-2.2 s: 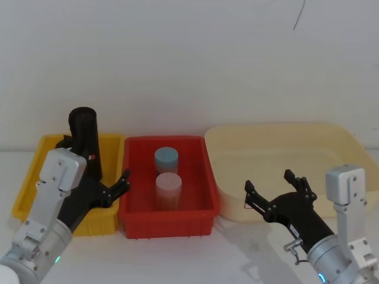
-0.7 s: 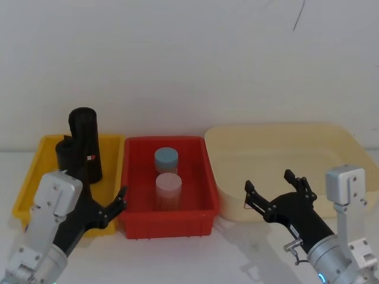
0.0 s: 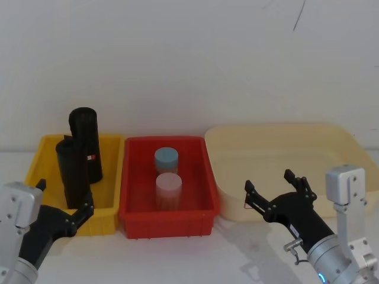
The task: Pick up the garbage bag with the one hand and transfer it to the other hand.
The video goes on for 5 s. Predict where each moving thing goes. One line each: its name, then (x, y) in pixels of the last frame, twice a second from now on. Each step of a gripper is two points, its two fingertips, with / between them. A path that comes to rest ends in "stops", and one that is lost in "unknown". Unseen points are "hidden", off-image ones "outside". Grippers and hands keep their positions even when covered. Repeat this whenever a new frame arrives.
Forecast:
black garbage bag roll: (75, 174) (75, 174) (75, 174) (75, 174) (76, 173) (81, 169) (99, 149) (132, 126) (154, 133) (172, 136) (189, 137)
robot's left gripper: (48, 182)/(91, 197) (48, 175)/(90, 188) (48, 168)/(89, 180) (53, 163)/(93, 175) (62, 159)/(93, 168) (76, 155)/(94, 161) (97, 130)/(114, 139) (133, 103)/(150, 114) (155, 115)/(172, 127) (171, 119)/(188, 130) (190, 119)/(205, 131)

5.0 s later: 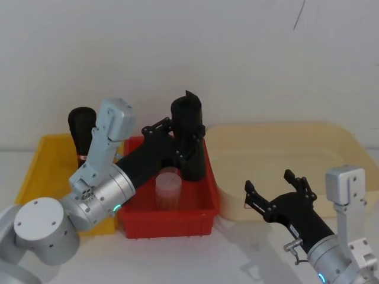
black garbage bag roll: (189, 137) (201, 138) (203, 138) (204, 138) stops
robot's left gripper: (190, 119)/(205, 131) (202, 120)/(217, 132) (206, 120)/(220, 132) stops
robot's right gripper: (247, 185)/(285, 174) (247, 185)/(285, 174) (242, 185)/(278, 171) (238, 186)/(272, 170) (226, 185)/(260, 169) (198, 189)/(232, 173) (194, 182)/(229, 167) (195, 177)/(230, 163) (196, 176)/(231, 162) (195, 176)/(230, 161) (193, 176)/(227, 161)

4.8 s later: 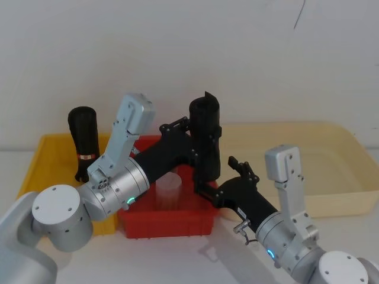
black garbage bag roll: (206, 138) (206, 138) (206, 138) (206, 138) (206, 138) (207, 137) (209, 136) (211, 134) (221, 128) (239, 120) (259, 116)
robot's left gripper: (207, 120)/(221, 132) (207, 120)/(221, 132) (207, 120)/(221, 132) (207, 120)/(221, 132) (207, 120)/(222, 132) (207, 120)/(221, 132) (207, 120)/(222, 132) (203, 116)/(227, 136) (199, 114)/(229, 139) stops
robot's right gripper: (194, 176)/(228, 161) (191, 176)/(226, 161) (189, 175)/(224, 160) (188, 176)/(222, 161) (188, 173)/(223, 158) (192, 168)/(219, 158) (197, 165)/(217, 157) (199, 161)/(219, 154) (206, 155)/(226, 149) (224, 145)/(244, 141) (244, 138)/(264, 135)

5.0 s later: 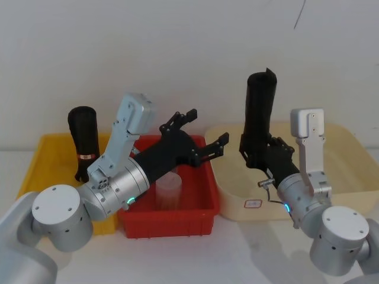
black garbage bag roll: (259, 116) (280, 115) (282, 139) (284, 163) (247, 177) stops
robot's left gripper: (199, 114)/(229, 139) (199, 114)/(229, 139) (198, 114)/(229, 139) (177, 115)/(210, 139) (138, 121)/(175, 142) (104, 129)/(145, 147) (82, 137)/(125, 153) (75, 140)/(119, 155) (72, 141)/(117, 155) stops
robot's right gripper: (244, 138)/(264, 135) (266, 135)/(287, 133) (274, 135)/(310, 132) (271, 129)/(309, 126) (265, 111)/(303, 109) (242, 124)/(279, 117) (209, 161)/(245, 146) (192, 179)/(227, 162) (172, 192)/(205, 171) (158, 195)/(190, 172) (152, 191)/(183, 169)

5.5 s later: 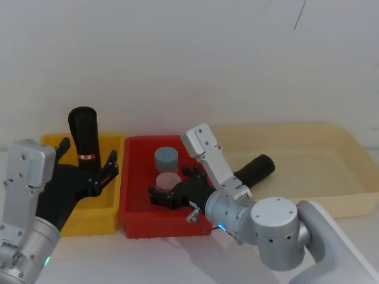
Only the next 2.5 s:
toothpick jar with pink lid: (169, 192) (171, 191) (179, 172) (201, 140) (233, 113) (245, 129)
robot's right gripper: (151, 191)/(181, 171) (155, 188)/(178, 174) (162, 171)/(183, 159) (187, 120)/(210, 113) (220, 92)/(244, 87) (243, 102)/(270, 95)

